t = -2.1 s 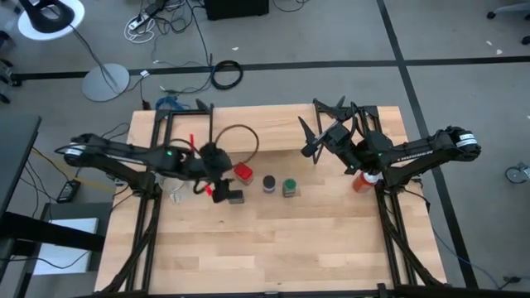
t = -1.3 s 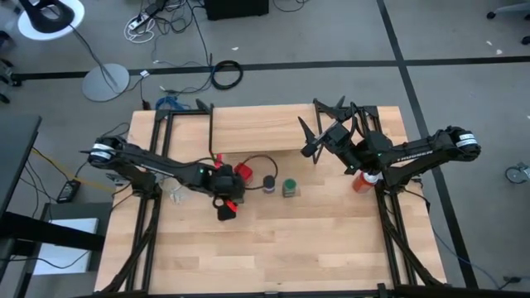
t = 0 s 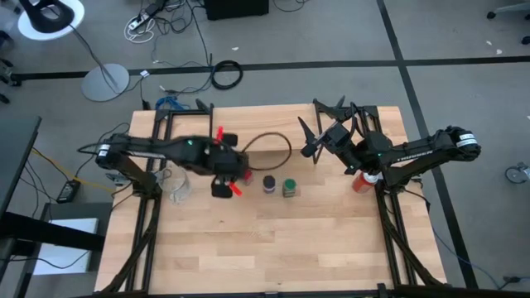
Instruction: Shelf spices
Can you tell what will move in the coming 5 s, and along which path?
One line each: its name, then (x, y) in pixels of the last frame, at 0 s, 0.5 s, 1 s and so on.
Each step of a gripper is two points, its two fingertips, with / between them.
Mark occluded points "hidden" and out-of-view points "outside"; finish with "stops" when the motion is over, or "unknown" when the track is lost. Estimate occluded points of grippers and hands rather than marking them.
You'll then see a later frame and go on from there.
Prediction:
robot's left gripper: (237, 161)/(236, 169) (225, 124)/(226, 131) (226, 114)/(226, 120) (227, 115)/(226, 121) (227, 110)/(228, 124) (225, 79)/(228, 97) (183, 72)/(190, 91) (183, 87)/(191, 105) (190, 98)/(197, 114) stops
robot's right gripper: (299, 117)/(315, 101) (298, 118)/(315, 102) (298, 118)/(314, 102) (298, 118)/(314, 102) (298, 118)/(314, 102) (296, 120)/(312, 104) (263, 149)/(270, 128) (241, 180)/(245, 162) (240, 186)/(246, 170) (243, 183)/(249, 168) (243, 180)/(250, 166)

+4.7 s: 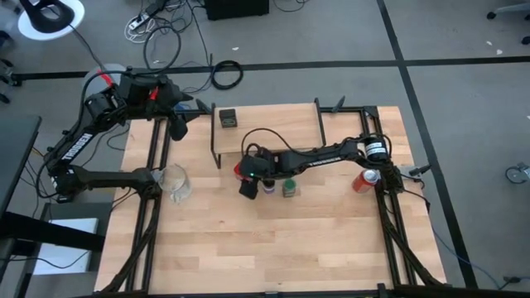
red-lidded spice tin: (243, 174) (243, 174) (240, 175) (236, 176) (236, 166) (250, 129) (257, 114) stops
robot's left gripper: (193, 98)/(200, 114) (193, 98)/(200, 114) (193, 98)/(200, 114) (193, 98)/(200, 114) (193, 98)/(200, 114) (193, 99)/(200, 115) (193, 99)/(200, 115) (194, 99)/(201, 114) (202, 107)/(208, 121) (207, 106)/(213, 120) (207, 105)/(214, 119)
robot's right gripper: (242, 180)/(249, 166) (242, 181)/(249, 167) (241, 181)/(245, 171) (239, 190)/(242, 179) (239, 177)/(241, 164) (255, 137)/(258, 125) (261, 121)/(261, 109) (267, 114)/(266, 103) (264, 117)/(263, 106) (259, 119)/(259, 102) (256, 101)/(259, 85)

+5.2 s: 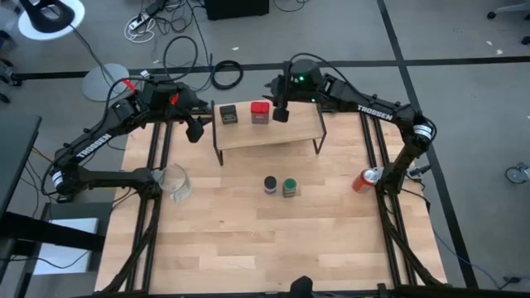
robot's right gripper: (263, 97)/(264, 88) (270, 112)/(270, 111) (270, 111)/(270, 111) (264, 110)/(264, 110) (268, 107)/(268, 107) (302, 107)/(302, 107) (329, 121)/(329, 121) (331, 129)/(331, 129) (328, 132)/(328, 132) (322, 134)/(322, 134) (321, 135)/(321, 135)

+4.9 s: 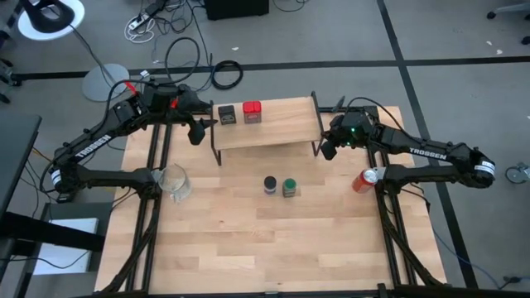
robot's left gripper: (212, 106)/(217, 121) (211, 106)/(217, 121) (211, 106)/(217, 120) (212, 106)/(217, 120) (211, 106)/(217, 120) (211, 106)/(217, 120) (216, 105)/(221, 120) (259, 152)/(257, 168) (269, 168)/(265, 190) (271, 173)/(269, 194) (272, 174)/(271, 194)
robot's right gripper: (321, 135)/(321, 135) (319, 139)/(319, 139) (319, 139)/(319, 139) (321, 139)/(321, 139) (320, 144)/(320, 144) (334, 125)/(334, 125) (323, 135)/(323, 135) (320, 133)/(321, 130) (319, 136)/(323, 124) stops

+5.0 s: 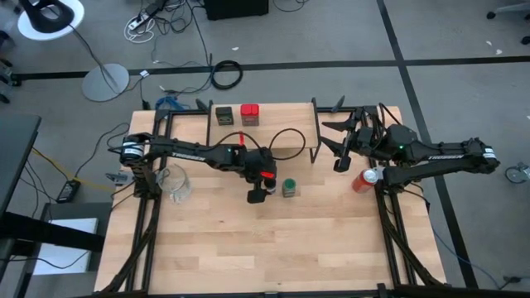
purple spice bottle with black cap: (270, 185) (270, 185) (272, 183) (271, 173) (272, 142) (273, 122) (272, 117) stops
robot's left gripper: (272, 174)/(271, 194) (272, 177)/(271, 190) (272, 178)/(272, 188) (274, 167)/(273, 177) (277, 136)/(276, 147) (274, 115)/(274, 125) (272, 108)/(271, 119) (275, 109)/(275, 120) (276, 107)/(275, 119) (277, 100)/(277, 116) (274, 90)/(275, 104)

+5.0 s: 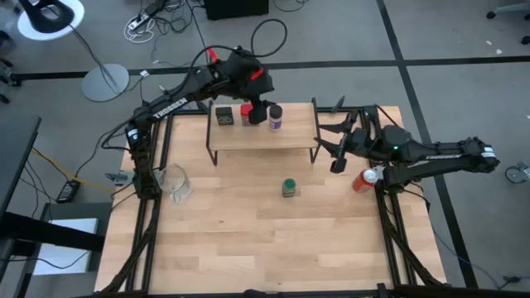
robot's left gripper: (274, 90)/(275, 104) (257, 76)/(257, 76) (214, 77)/(214, 77) (206, 102)/(206, 102) (215, 131)/(215, 131) (227, 146)/(227, 146) (227, 148)/(227, 148) stops
robot's right gripper: (316, 137)/(319, 126) (292, 132)/(292, 131) (281, 132)/(281, 132) (273, 134)/(273, 134) (275, 130)/(275, 130) (274, 125)/(274, 125) (274, 126)/(274, 126) (276, 125)/(276, 125) (277, 122)/(277, 122) (271, 135)/(271, 135) (285, 149)/(287, 142)

